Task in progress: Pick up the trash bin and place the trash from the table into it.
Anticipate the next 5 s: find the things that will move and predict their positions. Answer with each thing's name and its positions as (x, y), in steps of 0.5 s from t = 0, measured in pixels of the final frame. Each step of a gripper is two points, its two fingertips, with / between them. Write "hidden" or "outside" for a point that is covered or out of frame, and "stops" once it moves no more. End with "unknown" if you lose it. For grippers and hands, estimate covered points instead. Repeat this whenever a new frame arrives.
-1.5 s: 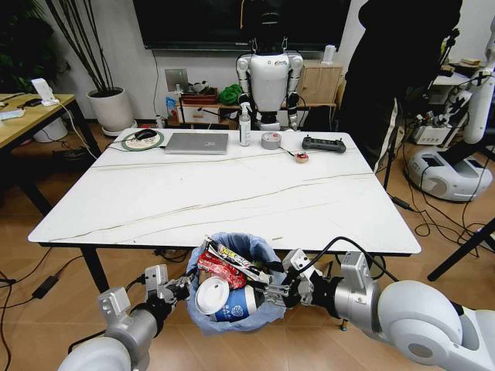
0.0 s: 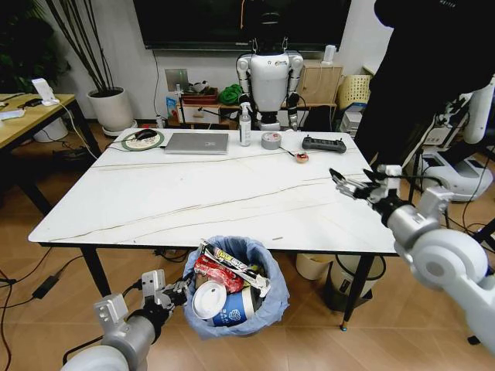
trash bin with blue liner: (236, 287) (235, 288) (234, 288) (232, 285) (231, 284) (227, 288) (218, 287) (215, 288) (217, 291) stops
long black and white snack wrapper: (235, 266) (235, 266) (234, 267) (231, 265) (230, 264) (227, 268) (220, 268) (217, 270) (219, 271) stops
robot's left gripper: (191, 275)/(191, 275) (189, 274)/(189, 274) (189, 275)/(189, 275) (188, 273)/(188, 273) (188, 271)/(188, 271) (185, 277)/(185, 277) (173, 274)/(173, 274) (171, 277)/(171, 277) (175, 279)/(175, 279) stops
robot's right gripper: (357, 168)/(329, 168) (383, 186)/(354, 183) (414, 206)/(380, 203) (439, 231)/(401, 229) (466, 242)/(423, 237) stops

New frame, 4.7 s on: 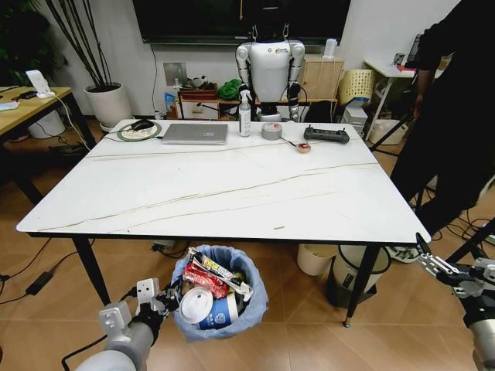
robot's left gripper: (177, 282)/(177, 281) (178, 281)/(178, 281) (177, 282)/(178, 282) (177, 285)/(177, 285) (177, 285)/(177, 285) (177, 286)/(177, 286) (177, 286)/(178, 286) (178, 287)/(178, 286) (177, 288)/(177, 288) (177, 291)/(177, 291) (177, 292)/(178, 292)

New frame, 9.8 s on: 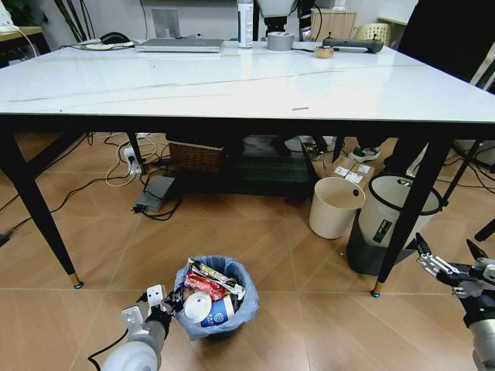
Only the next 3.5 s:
robot's left gripper: (179, 289)/(179, 289) (180, 289)/(181, 289) (180, 290)/(180, 290) (180, 289)/(182, 289) (173, 291)/(190, 286) (169, 293)/(196, 285) (156, 268)/(187, 266) (156, 254)/(192, 258)

